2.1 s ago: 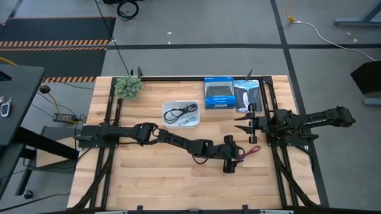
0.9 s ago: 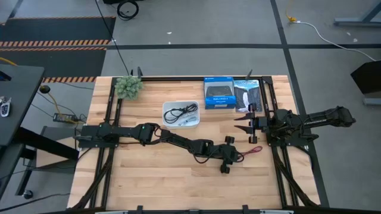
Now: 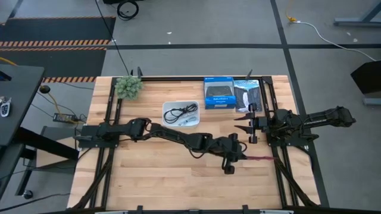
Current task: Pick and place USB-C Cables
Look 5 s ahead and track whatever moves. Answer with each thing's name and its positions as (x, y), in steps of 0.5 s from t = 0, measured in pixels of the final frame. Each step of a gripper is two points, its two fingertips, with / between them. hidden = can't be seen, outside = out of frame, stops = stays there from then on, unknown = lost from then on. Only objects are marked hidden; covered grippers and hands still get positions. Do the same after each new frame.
pink-handled scissors: (258, 158) (257, 149) (236, 134) (219, 129) (202, 123) (189, 118) stops
robot's left gripper: (247, 157)/(247, 158) (244, 149)/(244, 150) (225, 135)/(225, 135) (193, 119)/(193, 120) (180, 120)/(180, 120) (181, 119)/(181, 119) (180, 120)/(181, 123) (191, 113)/(192, 117) (187, 99)/(187, 99) (176, 81)/(176, 81) (177, 92)/(177, 92)

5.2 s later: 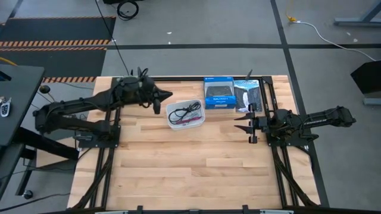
robot's left gripper: (173, 93)/(173, 94) (157, 93)/(157, 93) (145, 94)/(145, 94) (143, 95)/(143, 95) (143, 96)/(143, 96) (147, 101)/(147, 101) (147, 101)/(147, 101) (143, 103)/(143, 103) stops

